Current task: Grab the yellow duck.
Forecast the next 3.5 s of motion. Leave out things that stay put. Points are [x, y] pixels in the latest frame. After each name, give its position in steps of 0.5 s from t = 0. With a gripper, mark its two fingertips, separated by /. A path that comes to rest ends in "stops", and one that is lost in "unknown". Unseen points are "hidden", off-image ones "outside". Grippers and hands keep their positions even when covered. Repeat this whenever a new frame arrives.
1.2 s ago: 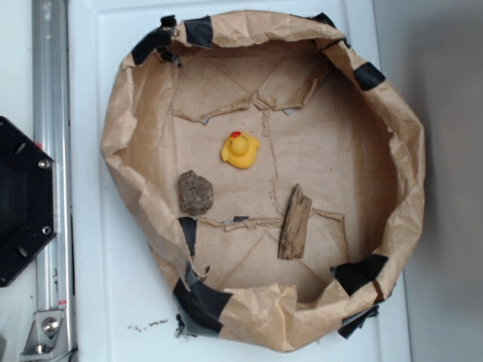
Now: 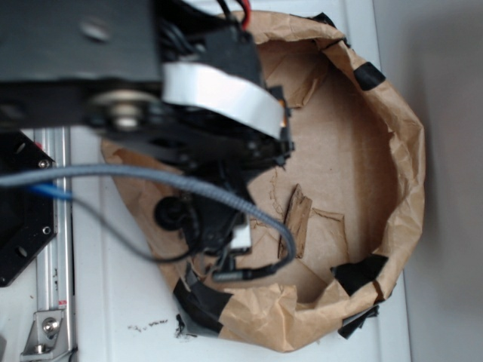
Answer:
yellow rubber duck: hidden hidden [240, 150] hidden hidden [240, 149] [236, 146] [230, 146]
black robot gripper: [215, 226]/[230, 124] [241, 205]/[254, 128] [233, 186]/[246, 113] [234, 178]/[244, 106] [241, 177]/[246, 111] [244, 172]/[245, 123] [239, 161]/[239, 131] [233, 161]/[233, 131]

